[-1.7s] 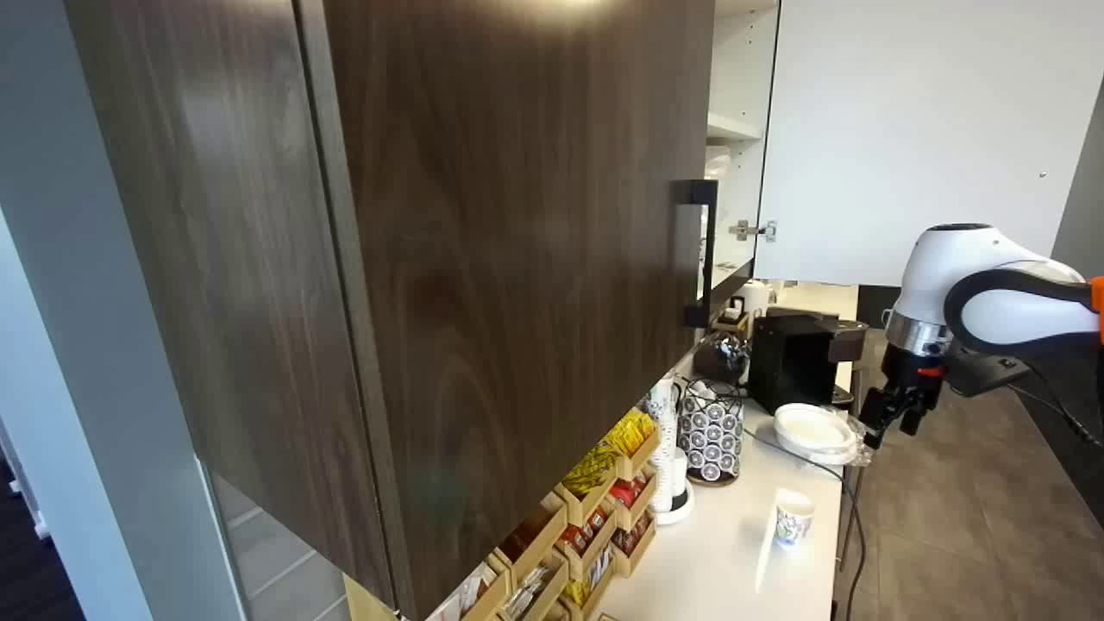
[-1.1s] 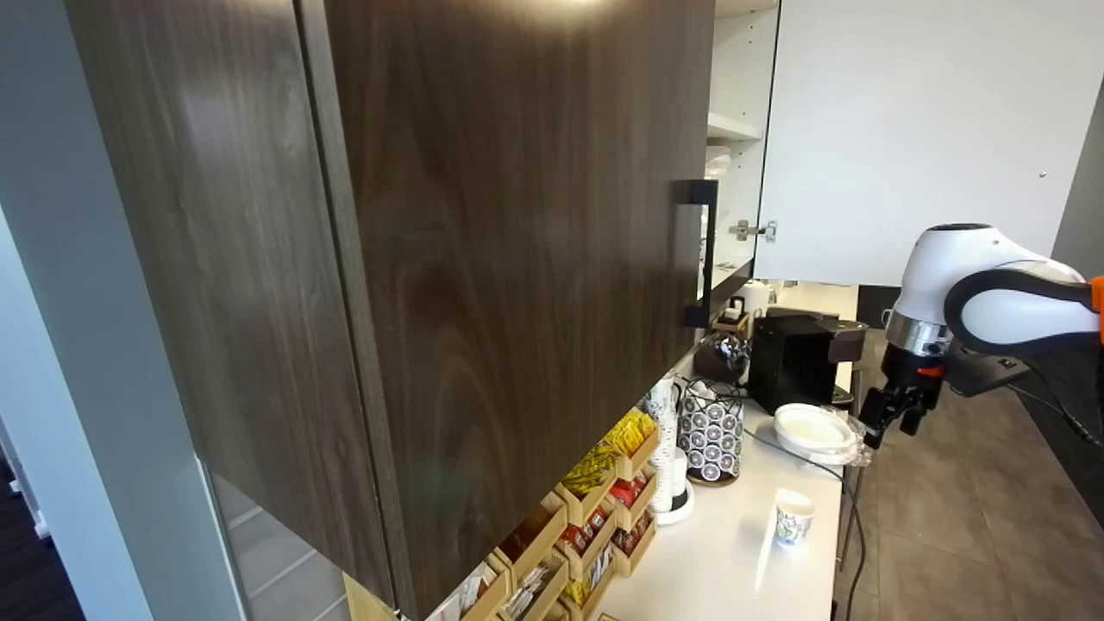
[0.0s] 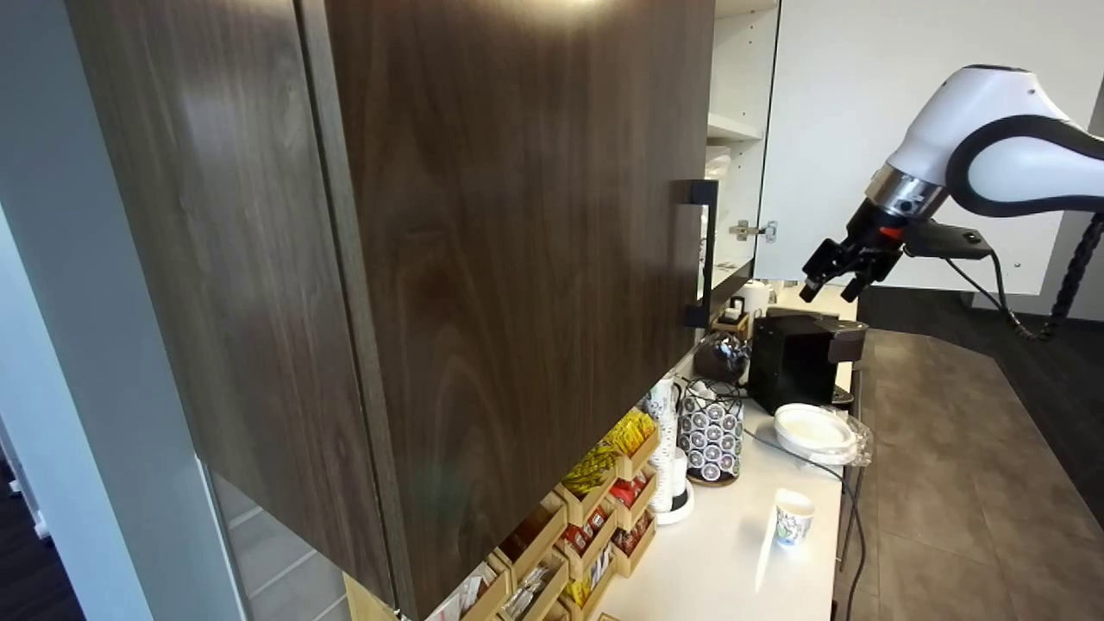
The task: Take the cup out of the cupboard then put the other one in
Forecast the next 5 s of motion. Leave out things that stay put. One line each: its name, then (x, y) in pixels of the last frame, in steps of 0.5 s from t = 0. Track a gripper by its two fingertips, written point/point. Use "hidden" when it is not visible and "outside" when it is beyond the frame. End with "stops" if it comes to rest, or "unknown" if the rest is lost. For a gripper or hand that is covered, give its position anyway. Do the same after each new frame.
patterned paper cup: (700, 243) (700, 243) (700, 243) (700, 243) (700, 243) (700, 243) (700, 243) (700, 243) (704, 243) (716, 243) (733, 248)
gripper: (845, 298)/(807, 299) (815, 278)/(776, 277) (814, 278)/(776, 277) (805, 263)/(768, 262) (783, 245)/(746, 242) (758, 227)/(720, 220) (751, 231)/(712, 220) (745, 239)/(707, 228) (733, 242)/(713, 236) (730, 235)/(728, 235) (741, 210)/(739, 210)

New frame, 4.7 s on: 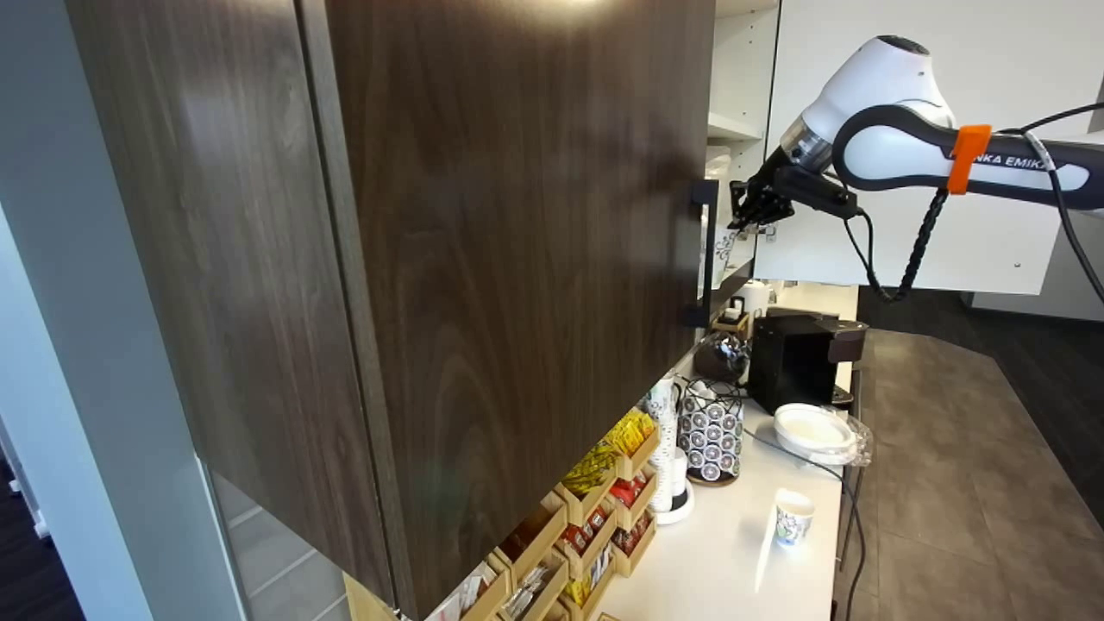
patterned paper cup: (721, 243) (739, 250) (758, 257) (775, 264) (775, 265) (776, 309) (779, 376) (763, 428) (758, 452) (756, 469) (754, 490)
gripper: (734, 232)/(732, 231) (745, 197)/(743, 197) (764, 202)/(762, 202) (787, 231)/(786, 231) (787, 232)/(786, 232) (784, 269)/(783, 269) (789, 343)/(788, 343) (773, 397)/(771, 397) (765, 435)/(764, 435) (765, 449)/(764, 449) (765, 449)/(764, 449)

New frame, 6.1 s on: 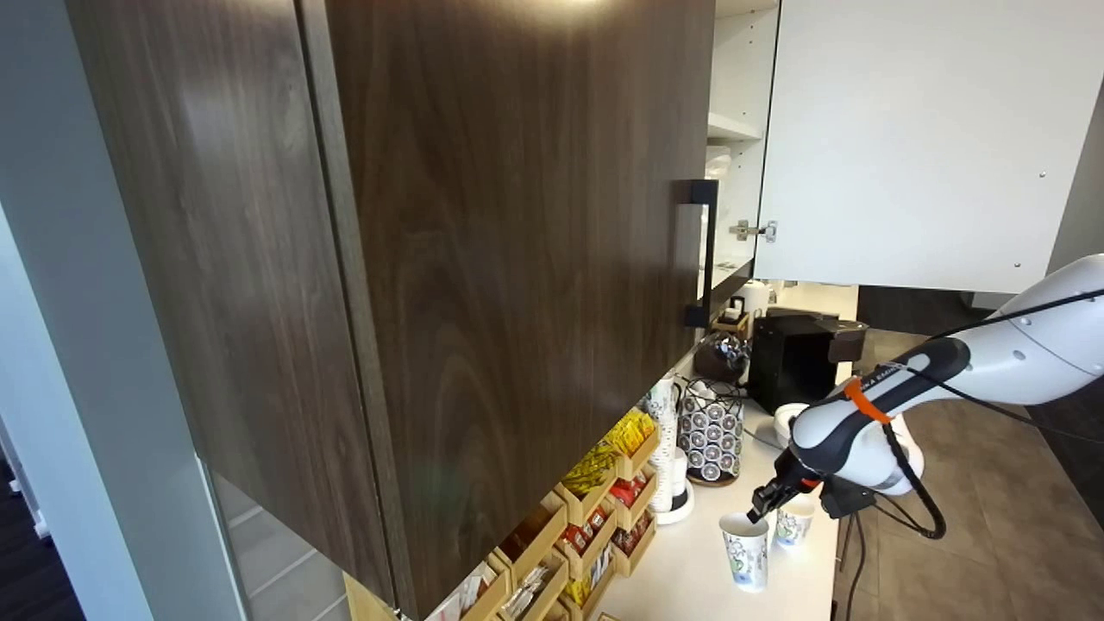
patterned paper cup: (745, 552) (738, 555) (740, 574) (738, 585) stops
gripper: (752, 520)/(751, 520) (745, 525)/(745, 525) (746, 544)/(746, 545) (742, 556)/(741, 557) (745, 541)/(732, 548) (770, 488)/(746, 496) (795, 481)/(768, 486) (817, 479)/(785, 478) (837, 507)/(802, 501) (825, 512)/(794, 503) (810, 517)/(798, 513)

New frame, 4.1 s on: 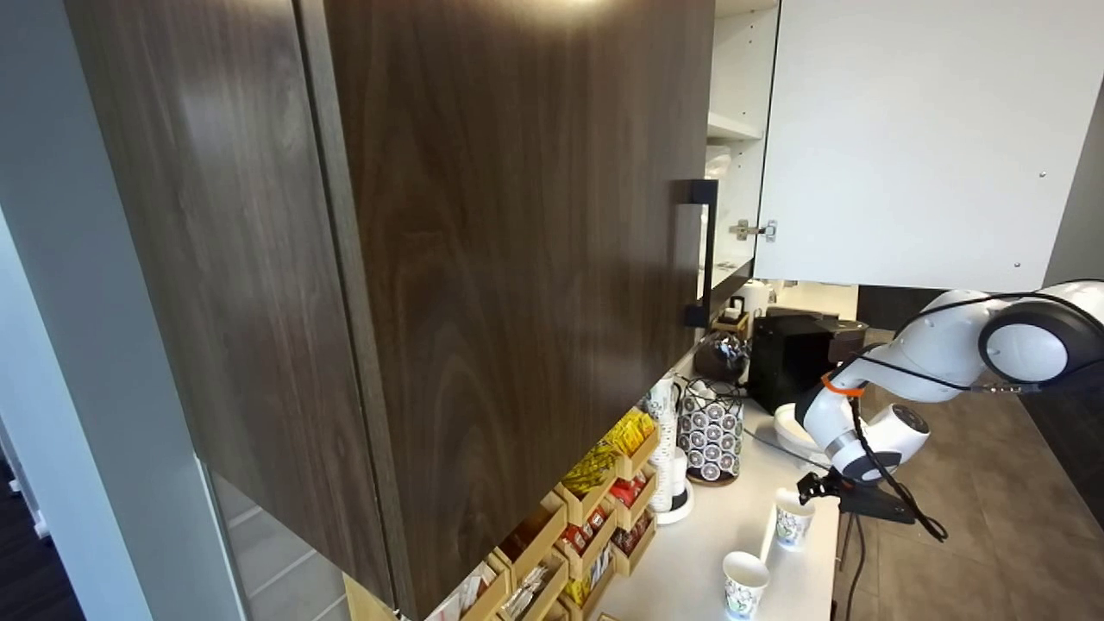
patterned paper cup: (792, 519) (787, 513) (782, 507) (778, 499) (771, 456) (764, 415) (759, 397) (764, 342) (768, 302) (770, 279) (760, 253)
gripper: (837, 510)/(802, 504) (823, 512)/(794, 504) (807, 517)/(799, 514) (795, 501)/(794, 500) (792, 451)/(791, 451) (782, 414)/(780, 414) (778, 397)/(777, 397) (779, 338)/(778, 337) (785, 295)/(784, 295) (786, 280)/(785, 280) (775, 246)/(775, 245)

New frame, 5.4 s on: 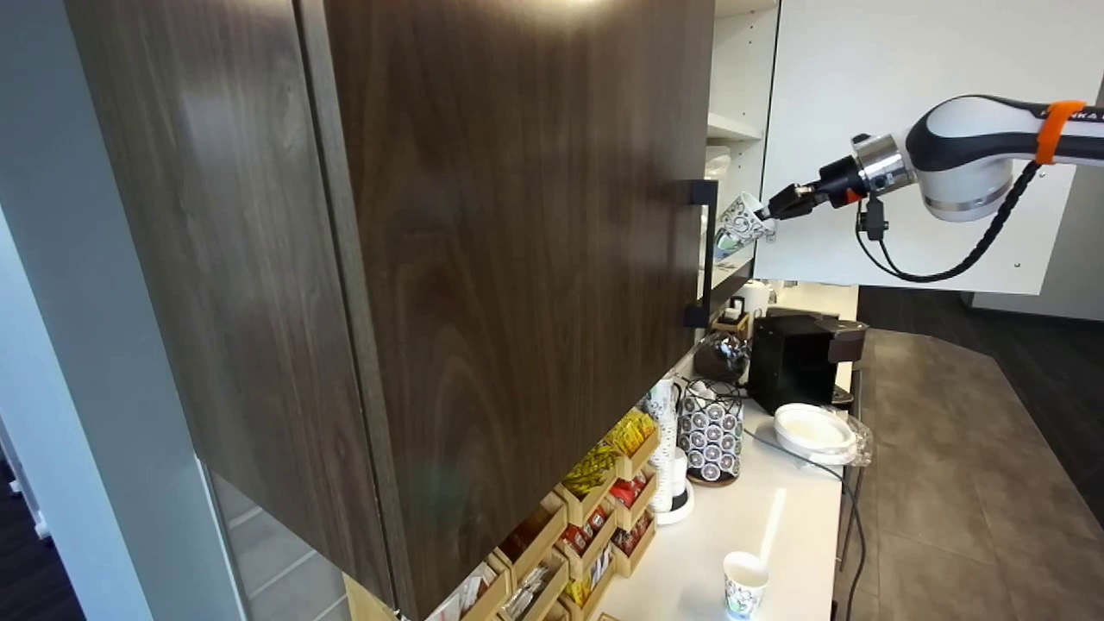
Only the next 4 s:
patterned paper cup: (738, 226) (719, 239) (711, 243) (704, 245) stops
gripper: (753, 222)/(752, 222) (725, 232)/(725, 232) (718, 237)/(717, 237) (711, 245)/(709, 245) (712, 248)/(699, 245) (715, 222)/(697, 216) (733, 184)/(719, 178) (781, 193)/(772, 189) (807, 221)/(800, 217)

